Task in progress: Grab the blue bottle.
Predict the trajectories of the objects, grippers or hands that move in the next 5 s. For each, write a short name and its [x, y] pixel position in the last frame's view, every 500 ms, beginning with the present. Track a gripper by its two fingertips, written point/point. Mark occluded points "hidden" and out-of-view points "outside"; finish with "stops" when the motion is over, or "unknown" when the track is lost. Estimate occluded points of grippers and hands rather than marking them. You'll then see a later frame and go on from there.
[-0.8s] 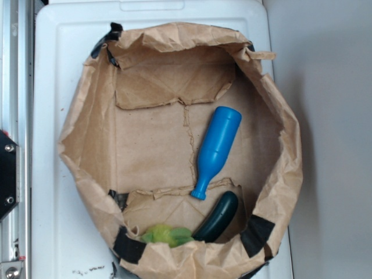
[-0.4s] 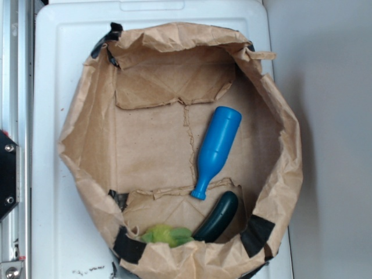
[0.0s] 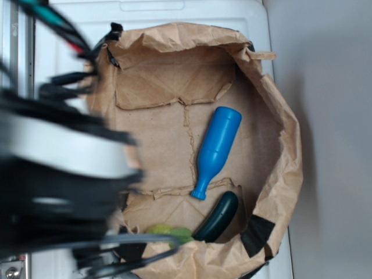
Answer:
blue plastic bottle: [216, 150] [216, 150] [216, 150] [216, 150] [216, 150] [219, 150] [234, 150] hidden [201, 115] stops
dark green cucumber: [218, 219] hidden hidden [218, 219] [218, 219] [218, 220] [220, 223] [207, 230] stops
black robot gripper: [96, 256]/[93, 180] [195, 230]/[179, 139] [195, 219]/[173, 135] [195, 209]/[167, 132] [203, 195]/[174, 129] [214, 185]/[188, 131] [235, 196]/[214, 147] [226, 196]/[202, 139] [198, 191]/[171, 122] [197, 188]/[175, 114] [196, 183]/[182, 109]

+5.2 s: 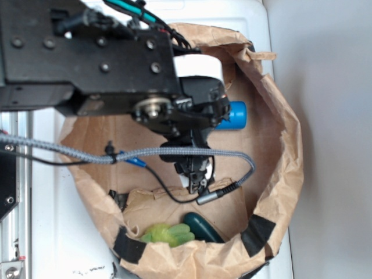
blue plastic bottle: [201, 116] [201, 116] [201, 116] [201, 116] [202, 120] [201, 129] [201, 126] [202, 127] [203, 129] [204, 136] [205, 141]
black robot gripper: [194, 181]/[183, 108] [199, 178]/[187, 105] [216, 169]/[203, 98] [224, 168]/[212, 102] [238, 165]/[225, 104] [240, 164]/[225, 105] [212, 157]/[198, 90] [205, 157]/[193, 92] [208, 164]/[201, 105] [207, 165]/[200, 114] [206, 166]/[199, 119]

